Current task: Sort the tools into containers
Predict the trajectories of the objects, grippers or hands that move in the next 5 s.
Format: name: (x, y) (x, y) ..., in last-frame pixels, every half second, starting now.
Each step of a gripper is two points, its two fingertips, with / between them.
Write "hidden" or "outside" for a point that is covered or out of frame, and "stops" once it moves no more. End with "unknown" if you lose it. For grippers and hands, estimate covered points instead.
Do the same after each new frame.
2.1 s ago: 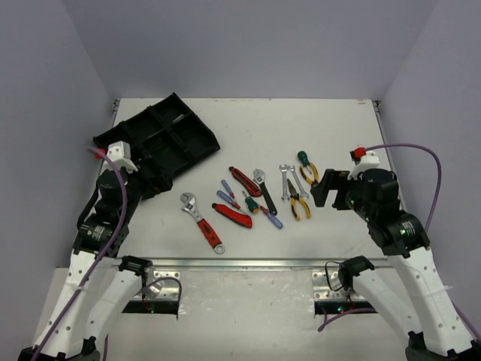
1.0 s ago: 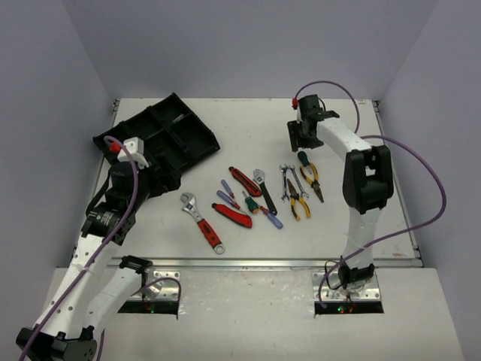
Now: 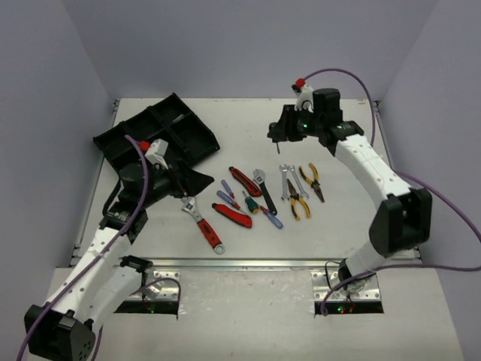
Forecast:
black compartment tray: (156, 146) (156, 146) (156, 146) (156, 146) (156, 146) (156, 146) (156, 146) (162, 145) (166, 144) stops
stubby green screwdriver: (275, 135) (246, 159) (239, 164) (236, 162) (215, 146) (162, 118) hidden hidden (128, 153) hidden hidden
robot's left gripper: (196, 178)/(213, 180) (244, 182)/(251, 194) (251, 187)/(251, 188) (249, 185)/(249, 185) (237, 162)/(237, 162) (158, 138)/(158, 138) (129, 142)/(129, 142) (129, 151)/(135, 142) (113, 134)/(126, 113) (141, 159)/(162, 147) (142, 176)/(165, 168)
robot's right gripper: (269, 135)/(275, 134) (236, 167)/(237, 168) (234, 169)/(234, 170) (234, 168)/(235, 168) (252, 151)/(257, 157) (279, 156)/(293, 158) (275, 168)/(290, 171) (275, 169)/(290, 171) (272, 167)/(289, 171) (251, 185)/(267, 180) (250, 213)/(258, 208)

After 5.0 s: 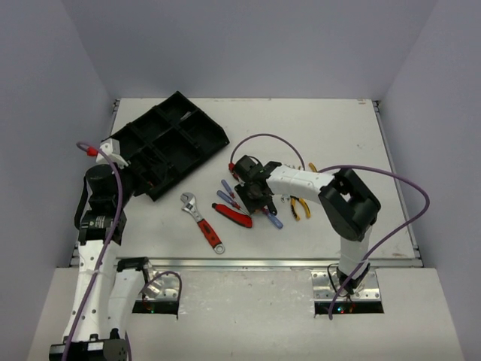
stubby green screwdriver with orange cap: hidden (250, 203) hidden (226, 191) (225, 187) (209, 176) (150, 155) (118, 143) (128, 144) stops
robot's left gripper: (141, 176)/(164, 168) (146, 177)/(169, 171) (183, 182)/(196, 179) (217, 182)/(224, 184) (230, 184)/(231, 185) (215, 162)/(219, 161) (114, 133)/(117, 128) (107, 145)/(111, 141) (114, 148)/(124, 138) (108, 140)/(125, 119) (131, 169)/(154, 159)
robot's right gripper: (251, 212)/(258, 208) (249, 211)/(255, 207) (236, 199)/(242, 195) (224, 204)/(227, 199) (224, 204)/(227, 198) (222, 206)/(235, 189) (244, 196)/(263, 182) (250, 205)/(268, 191) (248, 207)/(267, 194) (252, 209)/(269, 198) (271, 220)/(277, 216)

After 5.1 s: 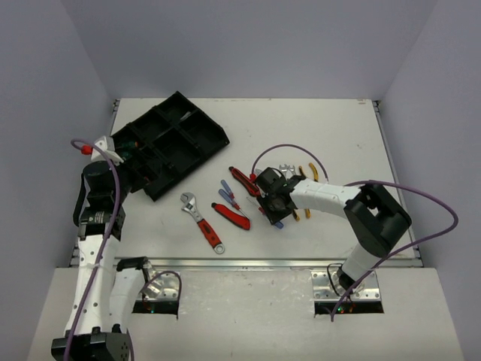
large blue and red screwdriver: (268, 215) (258, 209) (242, 205) (213, 184) (169, 136) (146, 120) hidden (148, 129) stops
robot's left gripper: (136, 173)/(159, 164) (161, 174)/(182, 169) (233, 191)/(239, 197) (235, 180)/(236, 180) (156, 114)/(156, 113) (134, 112)/(135, 111) (135, 125)/(151, 114) (164, 145)/(185, 134) (160, 175)/(184, 168) (163, 181)/(187, 175) (196, 189)/(211, 185)
robot's right gripper: (272, 223)/(277, 220) (270, 224)/(272, 222) (237, 218)/(238, 216) (231, 221)/(241, 209) (253, 211)/(272, 201) (257, 223)/(276, 212) (250, 225)/(270, 216) (231, 193)/(236, 190) (233, 207)/(236, 205) (235, 206)/(235, 206) (229, 199)/(229, 199)

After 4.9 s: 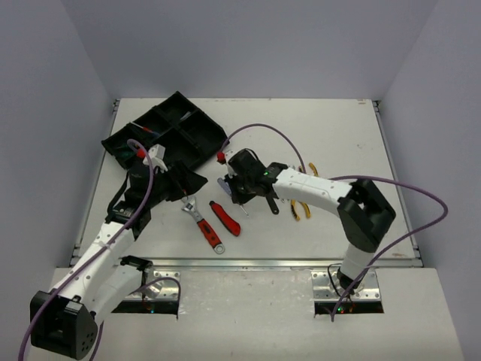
medium blue and red screwdriver: (232, 195) (219, 195) (207, 160) (186, 135) (154, 123) (144, 131) stops
small blue and red screwdriver: (230, 192) (231, 192) (231, 192) (231, 192) (231, 192) (231, 192) (231, 192) (231, 192) (232, 195) (234, 198) (215, 169)
robot's left gripper: (186, 185)/(205, 181) (209, 176)/(215, 175) (216, 170)/(218, 169) (145, 109)/(148, 107) (127, 106)/(130, 104) (132, 113)/(148, 102) (124, 124)/(145, 109) (149, 175)/(170, 166) (213, 189)/(224, 187) (230, 186)/(231, 186) (214, 155)/(216, 154)
robot's right gripper: (234, 200)/(235, 200) (220, 202)/(220, 202) (213, 204)/(228, 193) (246, 195)/(269, 183) (254, 213)/(275, 200) (244, 215)/(265, 203) (224, 184)/(236, 178) (228, 188)/(229, 188) (229, 193)/(230, 193) (228, 193)/(229, 192) (234, 192)/(253, 178)

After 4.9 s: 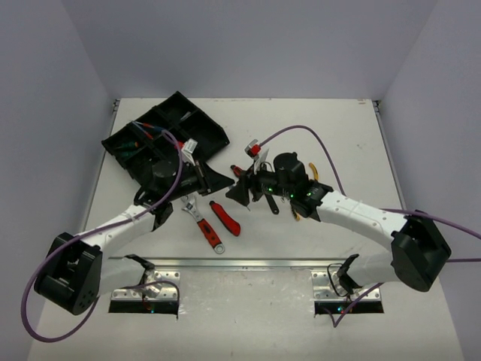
small blue and red screwdriver: (236, 193) (163, 116) (143, 121) (146, 130) (146, 130) (146, 130) (146, 130) (146, 130) (146, 130) (146, 130) hidden
yellow-handled pliers: (297, 201) (297, 201) (297, 201) (297, 201) (297, 201) (297, 201) (296, 201) (285, 198) (274, 195) (259, 185) (240, 161)
robot's left gripper: (231, 181)/(232, 181) (149, 105)/(151, 103) (134, 117)/(136, 116) (137, 124)/(156, 112) (139, 142)/(163, 131) (147, 178)/(172, 172) (152, 176)/(177, 173) (154, 177)/(179, 173) (187, 190)/(204, 187) (239, 185)/(251, 182) (253, 185)/(259, 183)
robot's right gripper: (226, 194)/(235, 185) (258, 182)/(281, 171) (268, 197)/(291, 185) (264, 201)/(287, 190) (265, 192)/(288, 186) (280, 191)/(300, 187) (288, 205)/(294, 204) (292, 213)/(292, 213) (288, 205)/(288, 205) (261, 207)/(261, 207) (252, 202)/(253, 202)

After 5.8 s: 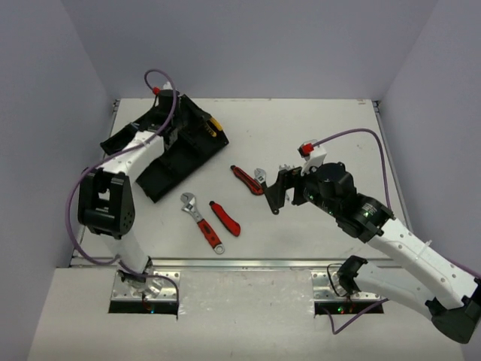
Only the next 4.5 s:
yellow-handled pliers: (208, 123) (189, 113) (179, 112) (176, 113) stops
robot's left gripper: (205, 118)/(207, 116) (179, 110)/(180, 109) (181, 112)/(182, 111) (173, 113)/(176, 108) (168, 114)/(179, 98) (152, 109)/(167, 94) (173, 174)/(193, 168) (170, 182)/(191, 180) (174, 184)/(194, 183) (186, 187)/(203, 183)
robot's right gripper: (267, 189)/(291, 180) (274, 196)/(299, 186) (274, 196)/(299, 187) (273, 198)/(297, 188) (271, 199)/(296, 189) (287, 178)/(312, 177) (309, 185)/(329, 185) (313, 188)/(320, 188) (315, 193)/(316, 193) (313, 192)/(316, 192)

